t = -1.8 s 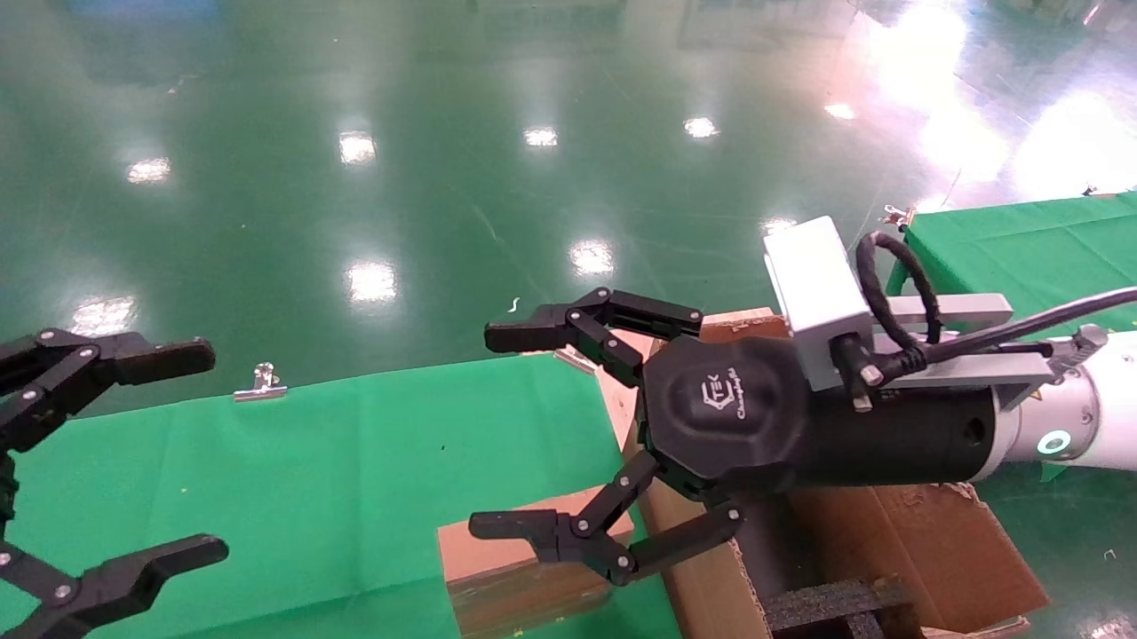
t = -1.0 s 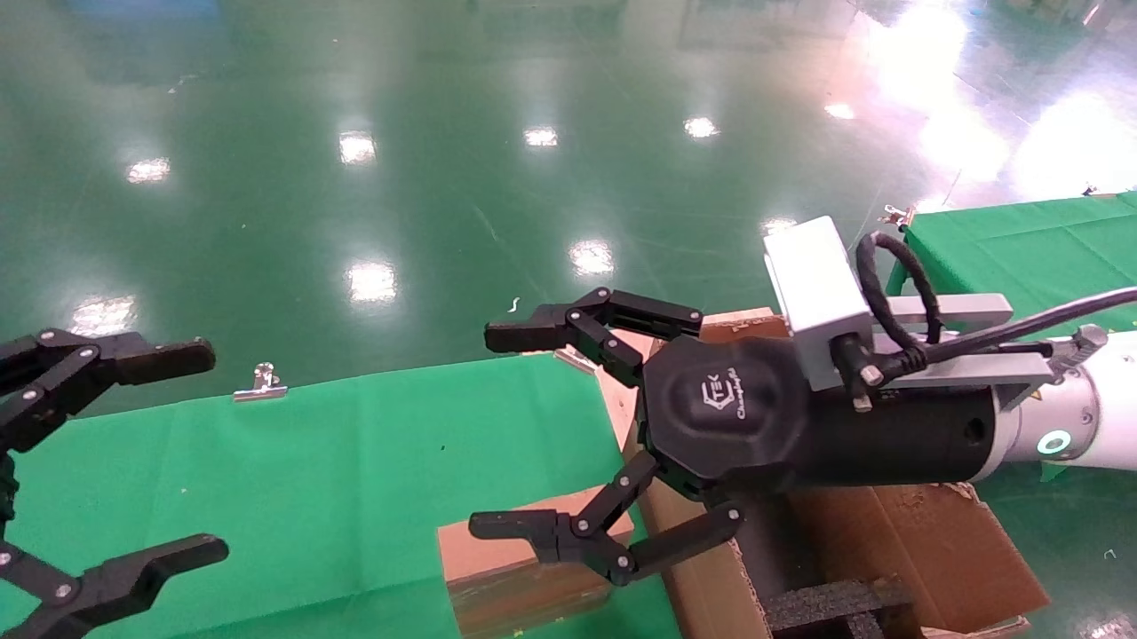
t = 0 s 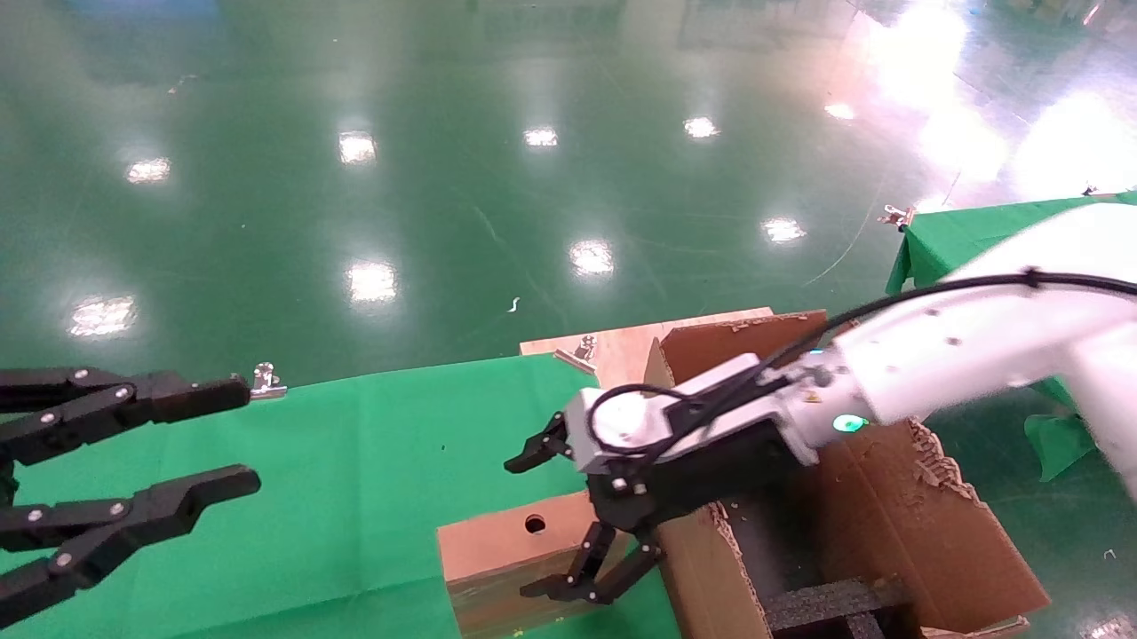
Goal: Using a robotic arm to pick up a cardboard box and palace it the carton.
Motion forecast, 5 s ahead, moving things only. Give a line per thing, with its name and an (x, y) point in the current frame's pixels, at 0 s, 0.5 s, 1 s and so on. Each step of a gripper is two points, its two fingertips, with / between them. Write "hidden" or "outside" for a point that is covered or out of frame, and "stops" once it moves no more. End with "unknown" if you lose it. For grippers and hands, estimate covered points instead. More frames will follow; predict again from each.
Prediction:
small cardboard box with hole: (535, 563) (535, 563) (535, 563) (535, 563) (536, 567) (551, 497) (583, 309) (695, 321) (825, 383) (869, 402) (871, 410)
robot's left gripper: (103, 529)/(98, 425) (115, 488)/(114, 456) (116, 476)/(115, 466) (115, 489)/(113, 454) (102, 530)/(97, 424) (75, 572)/(71, 401) (64, 585)/(61, 396) stops
robot's right gripper: (525, 578)/(512, 479) (549, 569)/(521, 487) (574, 576)/(538, 499) (572, 577)/(538, 505) (562, 568)/(539, 519) (549, 515)/(540, 492) (588, 316)/(584, 297) (712, 269)/(711, 250) (874, 351)/(876, 335) (884, 379)/(887, 364) (886, 391)/(893, 379)

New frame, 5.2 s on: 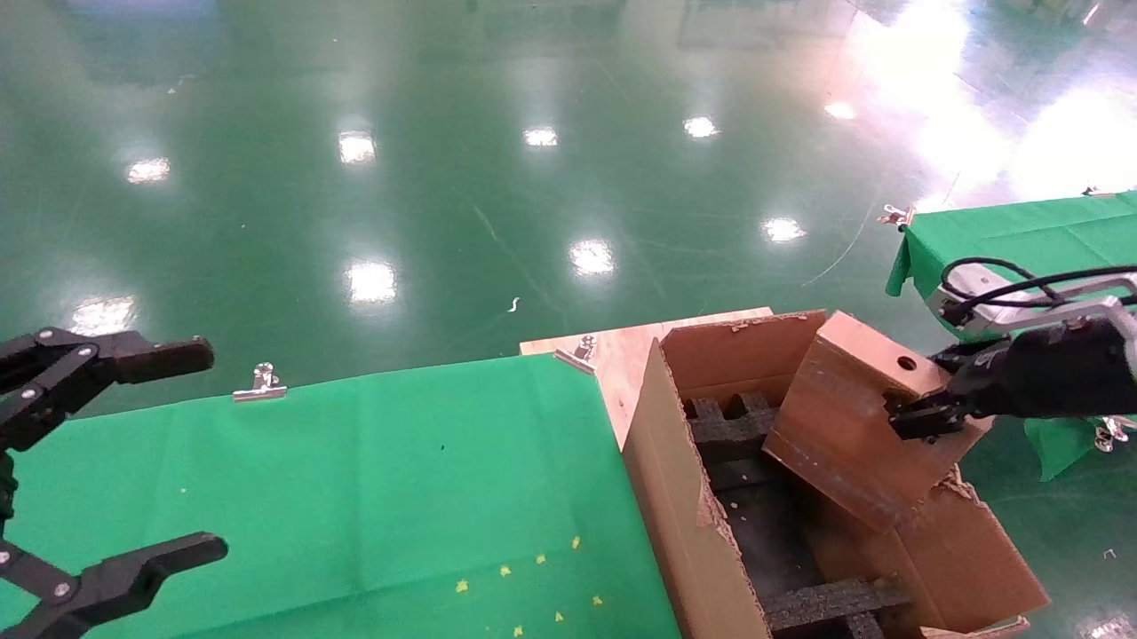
small cardboard box with hole: (876, 419) (908, 460) (913, 453) (913, 450) (894, 466) (875, 482) (858, 498) (849, 513) (847, 513) (842, 514) (832, 519)
large open carton: (817, 495) (817, 495) (832, 493) (842, 492) (835, 494) (828, 496) (821, 497) stops
robot's right gripper: (890, 402)/(898, 392) (921, 431)/(932, 427) (949, 426)/(962, 424) (921, 420)/(934, 418) (902, 441)/(915, 439) (865, 467)/(877, 464) (844, 498)/(854, 496) (836, 520)/(846, 519) (837, 509)/(855, 505) (827, 462)/(867, 454) (746, 313)/(800, 292)

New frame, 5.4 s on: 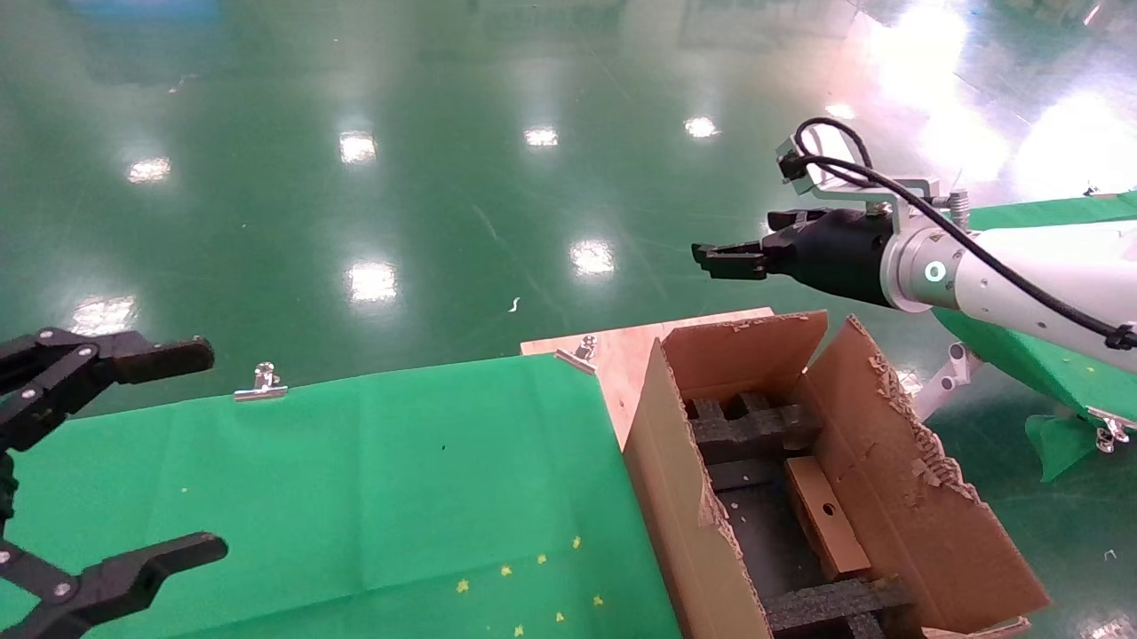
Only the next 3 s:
robot's right gripper: (709, 252)/(767, 227) (685, 283)/(740, 256) (622, 350)/(670, 314) (548, 409)/(586, 352) (490, 465)/(513, 361) (491, 511)/(497, 351) (490, 507)/(497, 352)

